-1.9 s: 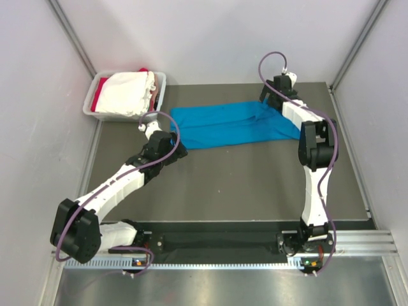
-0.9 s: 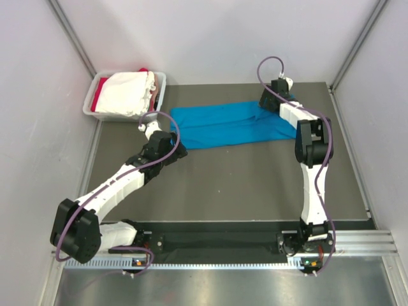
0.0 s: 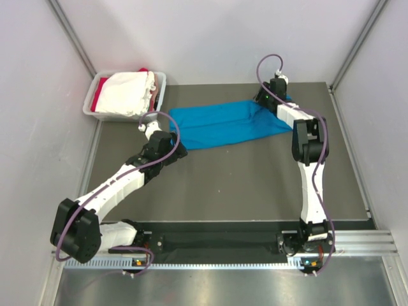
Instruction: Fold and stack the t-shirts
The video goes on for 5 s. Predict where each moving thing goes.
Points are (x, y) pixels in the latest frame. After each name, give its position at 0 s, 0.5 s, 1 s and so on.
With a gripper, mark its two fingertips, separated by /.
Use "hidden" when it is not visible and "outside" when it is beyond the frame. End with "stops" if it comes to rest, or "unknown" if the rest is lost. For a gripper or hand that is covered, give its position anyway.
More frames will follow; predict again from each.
robot's left gripper: (168, 156)/(185, 149) (168, 157)/(185, 149) (171, 158)/(188, 151) (189, 132)/(205, 128) (192, 134)/(208, 129) (189, 138)/(205, 132) (185, 141)/(201, 135) (187, 119)/(205, 120) (189, 115)/(205, 118) (194, 122)/(209, 127) (196, 138)/(211, 143)
robot's right gripper: (254, 98)/(260, 101) (249, 94)/(257, 98) (241, 101)/(256, 104) (291, 79)/(308, 86) (275, 105)/(290, 113) (279, 112)/(295, 120) (289, 122)/(305, 131) (282, 103)/(301, 110) (268, 117)/(284, 127) (266, 117)/(282, 128) (265, 114)/(281, 124)

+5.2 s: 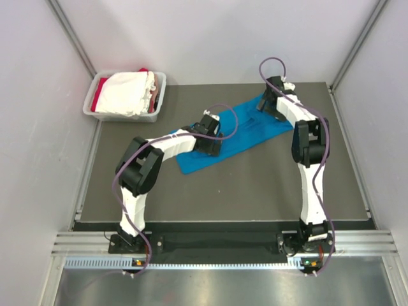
blue t-shirt: (235, 132) (229, 147) (219, 157) stops
robot's left gripper: (199, 151)/(216, 156) (215, 182)/(232, 185) (223, 196)/(241, 195) (217, 194)/(235, 195) (213, 183)/(232, 184) (209, 189)/(227, 190) (211, 193)/(229, 194) (217, 175)/(237, 178) (178, 158)/(194, 152) (207, 184)/(218, 183) (221, 182)/(230, 181)
robot's right gripper: (262, 112)/(278, 120) (240, 109)/(257, 114) (210, 112)/(228, 114) (208, 113)/(226, 114) (208, 92)/(227, 92) (209, 103)/(228, 103) (211, 116)/(229, 116) (213, 93)/(232, 94) (254, 117)/(273, 121) (249, 178)/(263, 181) (243, 200)/(256, 201)

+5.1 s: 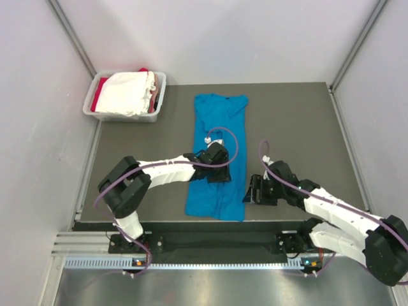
blue t-shirt: (219, 157) (219, 157) (219, 157) (219, 157) (219, 157) (220, 157) (220, 157) (220, 157) (220, 157) (221, 151) (220, 139)
robot's left gripper: (222, 180)/(231, 180) (223, 175)/(223, 175) (220, 172)/(220, 172) (210, 163)/(223, 163) (182, 187)/(194, 184) (183, 205)/(192, 201) (185, 212)/(194, 208) (188, 212)/(194, 210) (191, 212)/(191, 212) (195, 185)/(195, 185) (192, 160)/(192, 160)
robot's right gripper: (243, 201)/(255, 203) (239, 208)/(247, 208) (238, 212)/(239, 212) (241, 213)/(246, 213) (241, 215)/(241, 215) (246, 213)/(250, 213) (245, 215)/(252, 216) (245, 217)/(250, 218) (248, 220)/(248, 220) (249, 201)/(249, 201) (245, 160)/(245, 160)

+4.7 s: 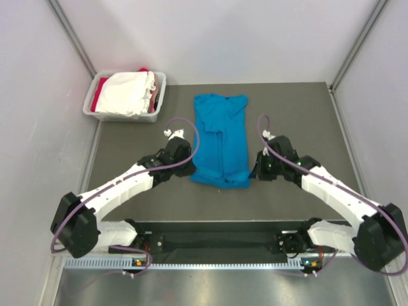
blue t-shirt: (221, 142) (220, 136) (220, 133) stops
robot's left gripper: (195, 168)/(195, 168) (195, 152)/(195, 152) (197, 138)/(197, 138) (198, 136)/(198, 136) (198, 132)/(198, 132) (185, 124)/(203, 120) (176, 161)/(193, 155) (173, 159)/(190, 152) (175, 158)/(192, 152) (183, 157)/(198, 150) (181, 160)/(196, 152)
robot's right gripper: (250, 176)/(250, 176) (243, 149)/(243, 149) (240, 134)/(240, 134) (243, 133)/(243, 133) (242, 127)/(242, 127) (234, 121)/(250, 124) (200, 137)/(212, 141) (196, 128)/(210, 132) (202, 109)/(217, 109) (203, 131)/(217, 133) (202, 127)/(215, 131)

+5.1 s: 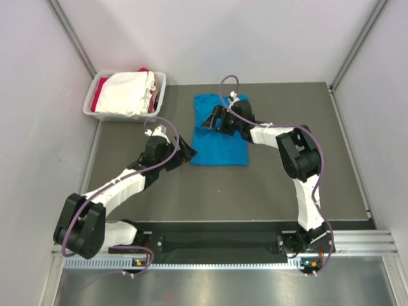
blue t-shirt: (220, 130) (220, 130) (220, 129) (220, 129) (220, 129) (220, 129) (220, 129) (220, 129) (220, 129) (220, 143) (223, 159)
robot's left gripper: (181, 160)/(196, 152) (186, 155)/(201, 148) (202, 150)/(210, 146) (202, 158)/(207, 155) (202, 158)/(206, 155) (201, 150)/(209, 146) (189, 150)/(200, 146) (189, 161)/(199, 157) (192, 160)/(196, 158) (193, 172)/(193, 172) (196, 190)/(196, 190)
robot's right gripper: (203, 125)/(216, 129) (206, 121)/(217, 127) (200, 114)/(211, 119) (193, 124)/(203, 131) (190, 115)/(201, 121) (194, 105)/(207, 109) (240, 144)/(256, 149) (241, 156)/(253, 160) (242, 158)/(247, 161) (247, 174)/(247, 174) (257, 196)/(257, 196)

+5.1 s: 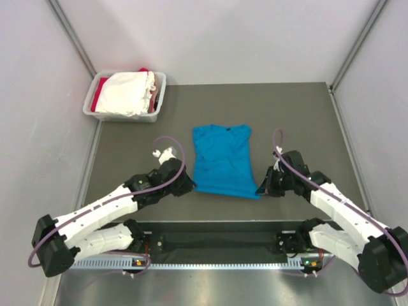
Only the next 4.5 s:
blue t-shirt: (223, 162) (222, 149) (223, 148) (223, 146) (222, 144) stops
robot's left gripper: (195, 185)/(195, 185) (190, 156)/(190, 156) (192, 142)/(192, 142) (196, 134)/(196, 134) (197, 126)/(197, 126) (187, 125)/(203, 120) (193, 141)/(207, 134) (195, 151)/(208, 145) (202, 130)/(215, 125) (202, 136)/(208, 133)
robot's right gripper: (257, 192)/(257, 192) (254, 160)/(254, 160) (255, 146)/(255, 146) (251, 135)/(251, 135) (250, 128)/(250, 128) (243, 115)/(257, 119) (227, 126)/(239, 134) (214, 123)/(225, 131) (217, 112)/(230, 118) (229, 128)/(242, 132)

